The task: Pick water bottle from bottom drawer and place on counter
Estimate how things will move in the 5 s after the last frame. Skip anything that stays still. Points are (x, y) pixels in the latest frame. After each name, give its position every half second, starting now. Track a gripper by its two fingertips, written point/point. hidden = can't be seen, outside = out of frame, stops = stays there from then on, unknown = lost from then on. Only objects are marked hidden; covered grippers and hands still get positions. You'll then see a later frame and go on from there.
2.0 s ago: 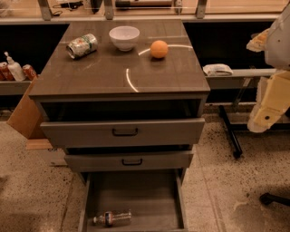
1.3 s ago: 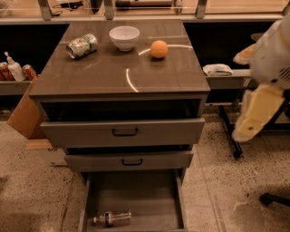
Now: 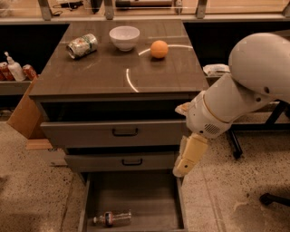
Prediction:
robot gripper: (175, 110)/(176, 175) (169, 134)/(169, 196) (164, 148)/(164, 206) (160, 157)/(160, 212) (155, 168)/(154, 218) (149, 179)/(147, 225) (146, 182)/(144, 227) (143, 183)/(140, 228) (135, 184)/(134, 228) (131, 186)/(130, 228) (126, 187)/(125, 228)

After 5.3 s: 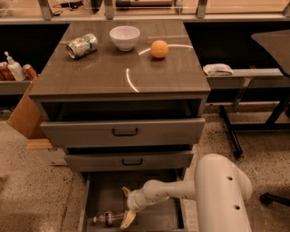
clear plastic water bottle: (113, 218) (113, 218) (113, 218) (112, 216) (111, 216) (112, 218) (120, 214) (128, 208) (128, 202) (129, 193) (130, 184)
robot gripper: (123, 188)/(122, 228) (120, 191)/(119, 228) (117, 196)/(116, 226) (115, 203)/(114, 222) (114, 208)/(114, 222) (115, 210)/(116, 223) (123, 205)/(124, 220) (131, 199)/(133, 214) (131, 194)/(133, 209) (132, 184)/(134, 201) (133, 174)/(136, 192)

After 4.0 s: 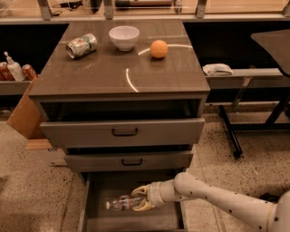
clear plastic water bottle: (128, 202) (129, 193) (130, 184) (133, 170) (137, 145) (140, 129) (141, 114) (145, 91) (145, 75) (141, 67) (137, 61)
robot gripper: (131, 194)/(133, 209) (132, 184)/(134, 201) (133, 174)/(136, 192) (135, 158)/(138, 178) (140, 133)/(143, 153) (143, 116)/(147, 137) (144, 101)/(149, 123) (147, 78)/(152, 99) (148, 63)/(152, 84) (146, 55)/(150, 76) (142, 50)/(146, 70)

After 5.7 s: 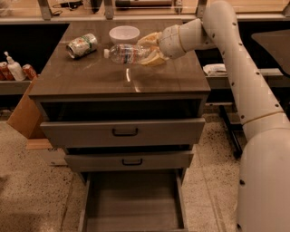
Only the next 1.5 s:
clear plastic water bottle: (132, 54) (135, 56) (138, 57) (140, 58)
robot gripper: (137, 43)/(140, 63) (143, 33)/(146, 67) (148, 24)/(151, 71) (152, 17)/(154, 74)

